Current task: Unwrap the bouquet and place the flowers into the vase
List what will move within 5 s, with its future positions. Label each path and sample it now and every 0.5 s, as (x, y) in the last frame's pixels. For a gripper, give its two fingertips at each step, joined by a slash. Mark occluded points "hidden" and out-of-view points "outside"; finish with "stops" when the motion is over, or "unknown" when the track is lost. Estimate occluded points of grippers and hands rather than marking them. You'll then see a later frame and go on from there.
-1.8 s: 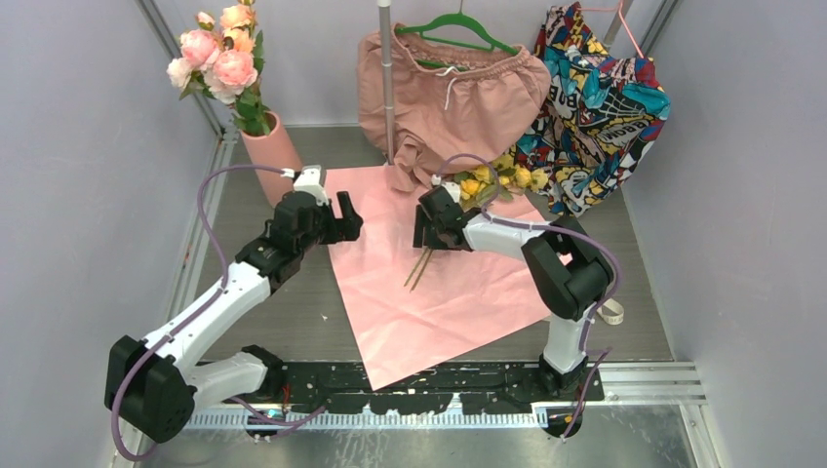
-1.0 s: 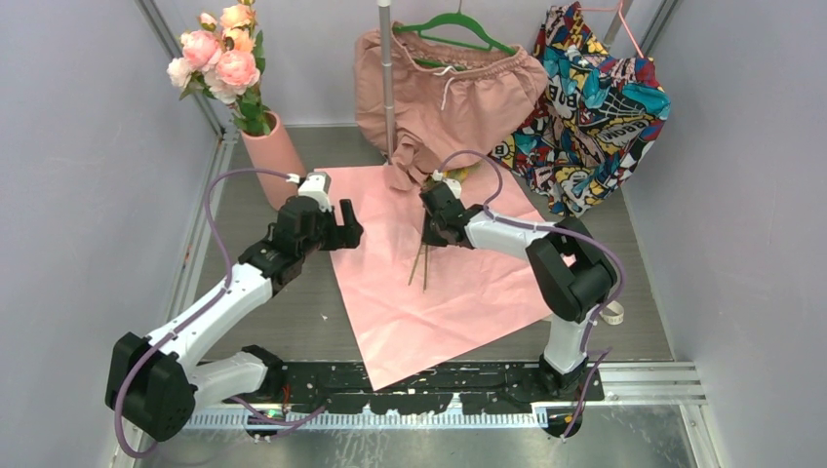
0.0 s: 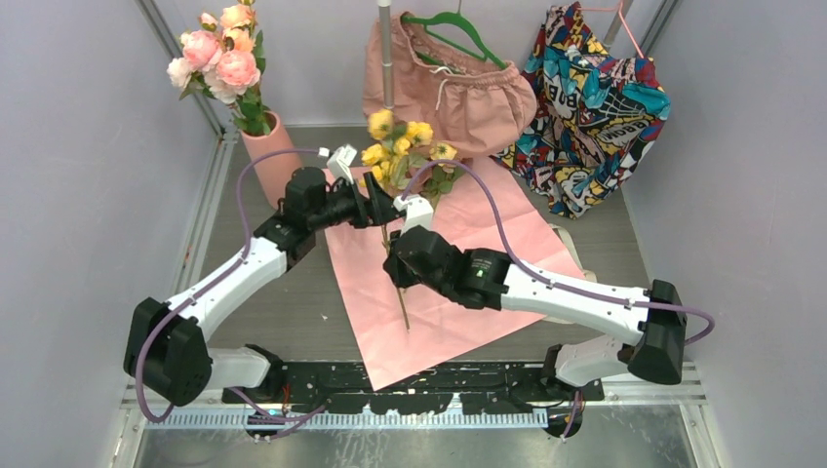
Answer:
yellow flower stem: (404, 184) (404, 170) (407, 157) (385, 137) (302, 46) (271, 19) (254, 14) (253, 32) (254, 38) (255, 41) (274, 72)
robot's left gripper: (391, 212)/(408, 209) (394, 207)/(407, 205) (395, 213)/(401, 212) (393, 207)/(394, 207) (312, 76)/(314, 76) (276, 48)/(278, 48) (241, 23)/(243, 23) (254, 59)/(256, 59) (255, 57)/(257, 57) (254, 60)/(256, 60) (242, 90)/(285, 84)
robot's right gripper: (388, 263)/(390, 263) (395, 259)/(397, 259) (395, 249)/(397, 248) (388, 251)/(406, 245) (405, 250)/(432, 242) (418, 243)/(444, 237) (409, 250)/(434, 243) (406, 251)/(431, 244) (409, 253)/(434, 247) (412, 255)/(436, 249) (415, 260)/(439, 254)

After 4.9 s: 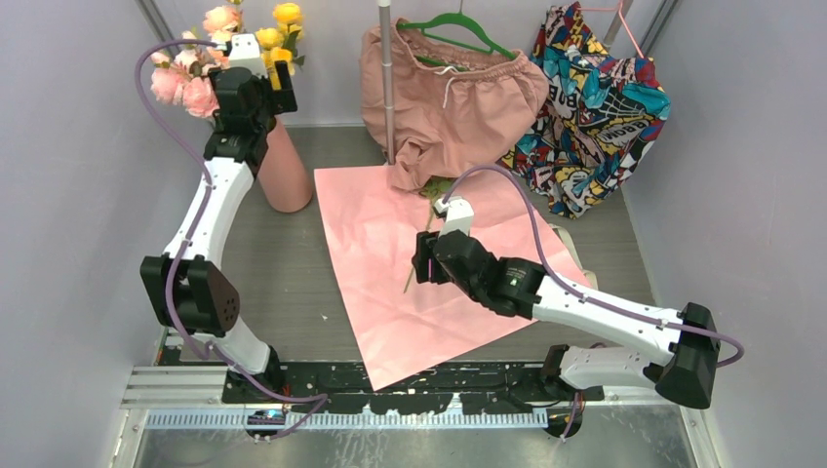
yellow flower stem: (273, 70) (282, 85) stops
peach flower stem: (437, 193) (437, 193) (437, 193) (432, 195) (428, 196) (409, 216) (395, 224) (395, 216) (395, 214) (370, 177) (327, 104)
robot's left gripper: (242, 90)/(285, 85) (241, 76)/(285, 69) (312, 152)/(342, 149) (332, 194)/(358, 192) (351, 213)/(376, 212) (374, 215)/(391, 204) (400, 205)/(408, 196) (398, 213)/(405, 206) (398, 215)/(399, 214) (383, 187)/(384, 187) (289, 92)/(291, 92)
robot's right gripper: (414, 259)/(438, 253) (420, 250)/(444, 247) (410, 227)/(432, 227) (417, 231)/(436, 232) (424, 237)/(425, 237) (406, 244)/(406, 244) (403, 255)/(404, 255) (400, 242)/(401, 242) (400, 242)/(400, 241) (402, 237)/(425, 233) (427, 239)/(450, 236)

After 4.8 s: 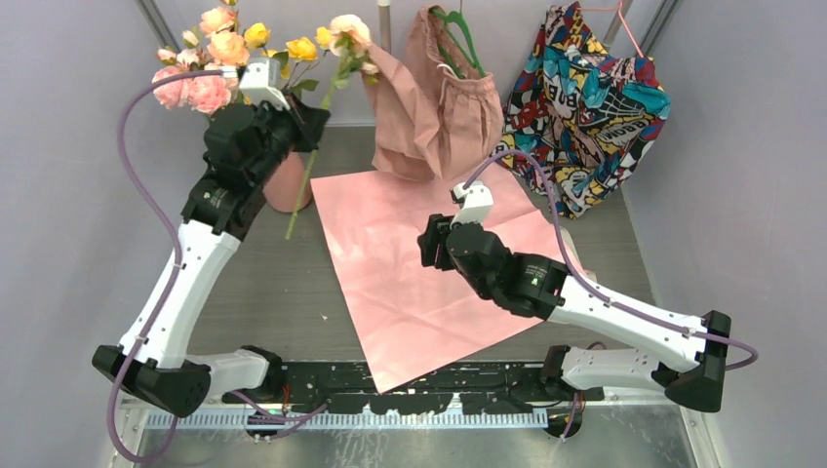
peach flower stem: (328, 106) (323, 101) (318, 96) (329, 108) (340, 121) (345, 138) (346, 158) (351, 168) (361, 163) stops
pink shorts on green hanger: (435, 103) (442, 113) (448, 123) stops
robot's left gripper: (324, 111)/(325, 111) (240, 88)/(241, 88) (313, 108)/(314, 108) (341, 133)/(342, 133) (343, 146)/(344, 146) (331, 145)/(332, 145) (325, 162)/(332, 164) (352, 182)/(366, 183) (335, 193)/(357, 197) (353, 200)/(364, 203) (360, 190)/(366, 193)
robot's right gripper: (420, 238)/(443, 234) (426, 239)/(449, 236) (405, 247)/(428, 242) (348, 225)/(373, 219) (312, 213)/(335, 208) (322, 214)/(323, 214) (357, 246)/(358, 246) (375, 269)/(376, 269) (383, 258)/(384, 258) (377, 260)/(378, 259) (373, 261)/(374, 260)

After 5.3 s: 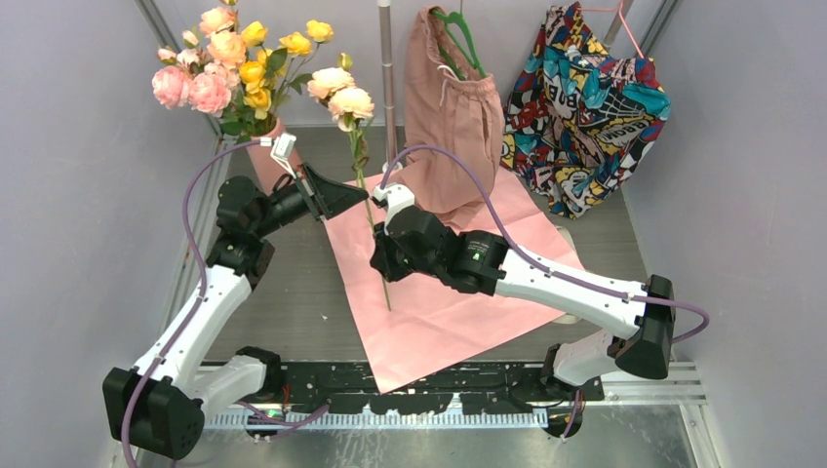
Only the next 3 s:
peach flower stem: (358, 163) (352, 155) (305, 96) (269, 39) (234, 15) (232, 43) (238, 72)
robot's left gripper: (366, 191)/(366, 192) (361, 183)/(361, 183) (312, 131)/(313, 132) (288, 57)/(289, 57) (234, 22)/(235, 22) (244, 64)/(245, 64) (238, 98)/(278, 88)
robot's right gripper: (373, 262)/(374, 262) (363, 266)/(394, 252) (386, 255)/(420, 241) (390, 258)/(423, 245) (398, 257)/(431, 247) (395, 262)/(427, 252) (390, 268)/(421, 258)

